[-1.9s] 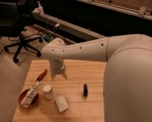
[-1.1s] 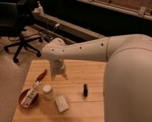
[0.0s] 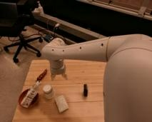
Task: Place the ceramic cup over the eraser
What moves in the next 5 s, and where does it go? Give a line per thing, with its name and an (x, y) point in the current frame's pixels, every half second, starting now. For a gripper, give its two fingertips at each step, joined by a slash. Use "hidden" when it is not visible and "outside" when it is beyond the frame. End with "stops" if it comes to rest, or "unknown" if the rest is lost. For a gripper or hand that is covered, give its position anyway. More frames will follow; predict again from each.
robot's right gripper: (53, 80)/(68, 79) (53, 80)/(68, 79) (53, 80)/(68, 79) (53, 80)/(68, 79) (53, 80)/(68, 79) (51, 79)/(65, 76) (42, 83)/(56, 76) (41, 87)/(55, 79) (41, 91)/(54, 83) (41, 92)/(54, 84) (41, 92)/(54, 83)

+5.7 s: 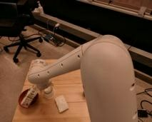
white ceramic cup: (48, 92) (48, 92) (49, 92) (51, 90) (53, 85) (56, 81) (61, 80) (66, 80) (72, 80) (76, 80) (81, 80)
robot's right gripper: (41, 94)/(53, 85) (41, 93)/(53, 84) (44, 92)/(50, 87) (48, 87)/(49, 86) (50, 81)/(51, 80) (55, 77)/(56, 77) (61, 76)/(62, 75) (65, 75)/(66, 75) (72, 75)/(74, 74) (79, 75)/(80, 74) (81, 74)/(82, 74)

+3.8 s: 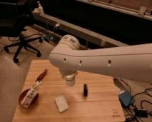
white ceramic cup: (70, 80) (75, 80) (79, 80) (83, 81) (85, 83) (85, 85) (85, 86) (84, 86) (84, 88) (83, 89) (82, 90)
robot's right gripper: (70, 75)/(71, 74) (76, 75)/(77, 74) (81, 75)/(82, 74) (82, 75)/(84, 75) (86, 79)/(87, 79) (85, 80)/(86, 80) (85, 81)/(86, 81) (84, 82)/(85, 82) (84, 83)/(85, 83) (82, 84)/(84, 84) (77, 86)/(89, 85)

